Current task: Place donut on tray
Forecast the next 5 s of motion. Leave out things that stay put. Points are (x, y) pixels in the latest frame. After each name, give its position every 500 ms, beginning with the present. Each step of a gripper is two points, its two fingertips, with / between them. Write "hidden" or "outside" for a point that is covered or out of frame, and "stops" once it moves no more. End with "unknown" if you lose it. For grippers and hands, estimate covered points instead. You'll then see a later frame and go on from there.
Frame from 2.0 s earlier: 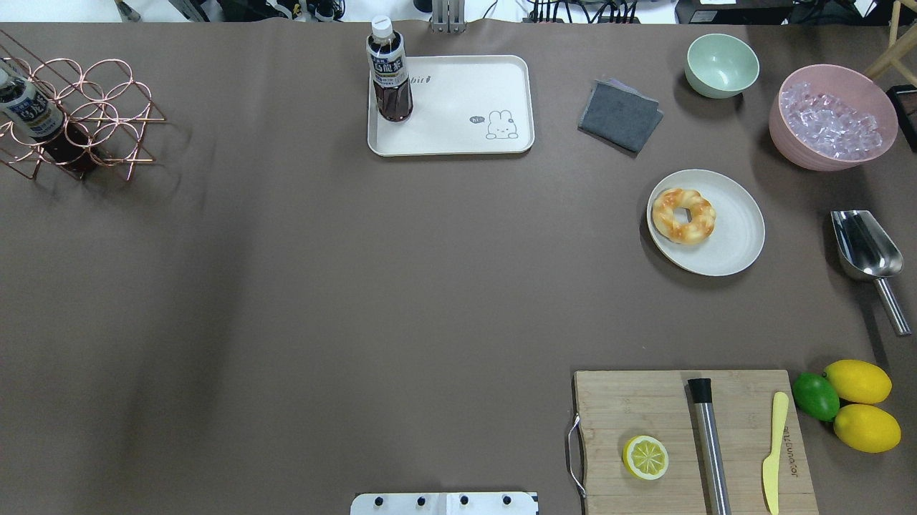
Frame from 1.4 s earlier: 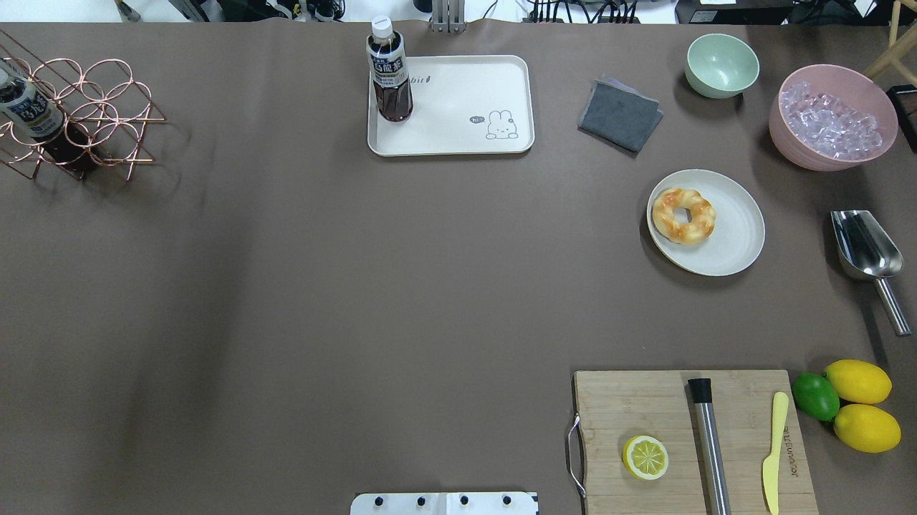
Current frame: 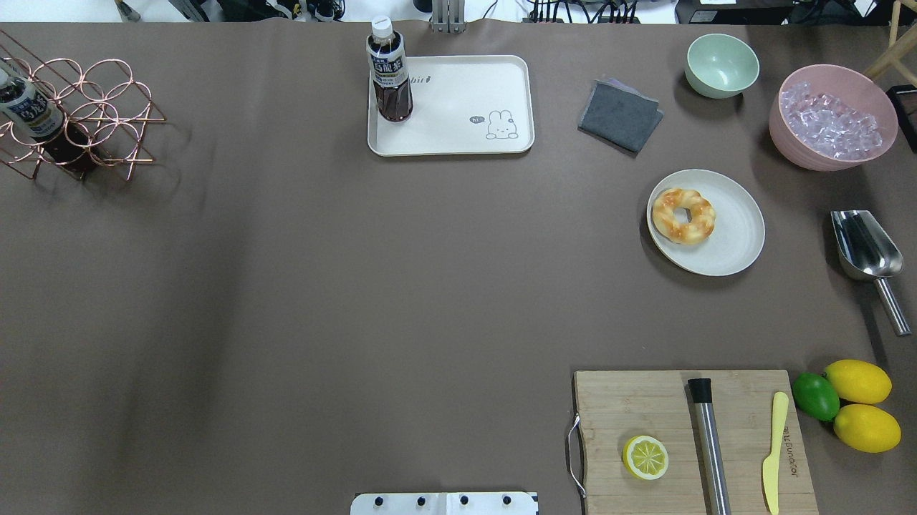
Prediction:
black robot gripper: outside outside outside outside outside outside outside outside outside (768, 209)/(774, 212) (749, 218)/(759, 221)

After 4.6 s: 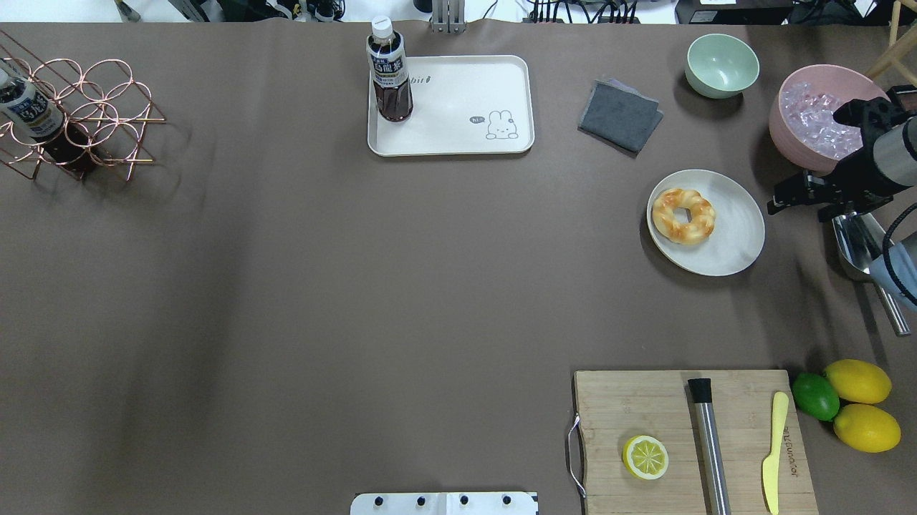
round white plate: (705, 222) (705, 222) (705, 222) (690, 214) (674, 205) (648, 182) (601, 135) (559, 102) (529, 95) (499, 89) (478, 86)
golden donut: (683, 216) (683, 216) (683, 216) (668, 210) (652, 202) (625, 179) (578, 133) (537, 100) (510, 93) (482, 86) (463, 83)
black robot gripper: (768, 209)/(774, 212) (744, 221)/(755, 224) (743, 229)/(752, 231) (734, 221)/(741, 223) (724, 211)/(729, 214) (701, 188)/(705, 191) (653, 143)/(657, 146) (608, 109)/(612, 113) (573, 96)/(578, 103) (538, 84)/(544, 92) (515, 77)/(521, 87)

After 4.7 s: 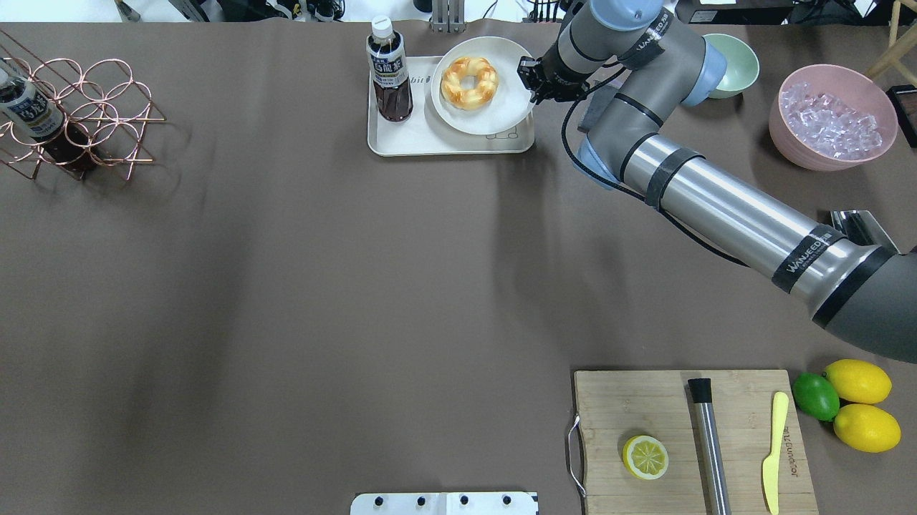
round white plate: (484, 86) (472, 86) (469, 94) stops
black robot gripper: (521, 77)/(527, 87) (508, 77)/(515, 87) (503, 84)/(512, 98) (503, 88)/(516, 96) (534, 66)/(546, 66) (630, 66)/(640, 66) outside outside outside outside outside

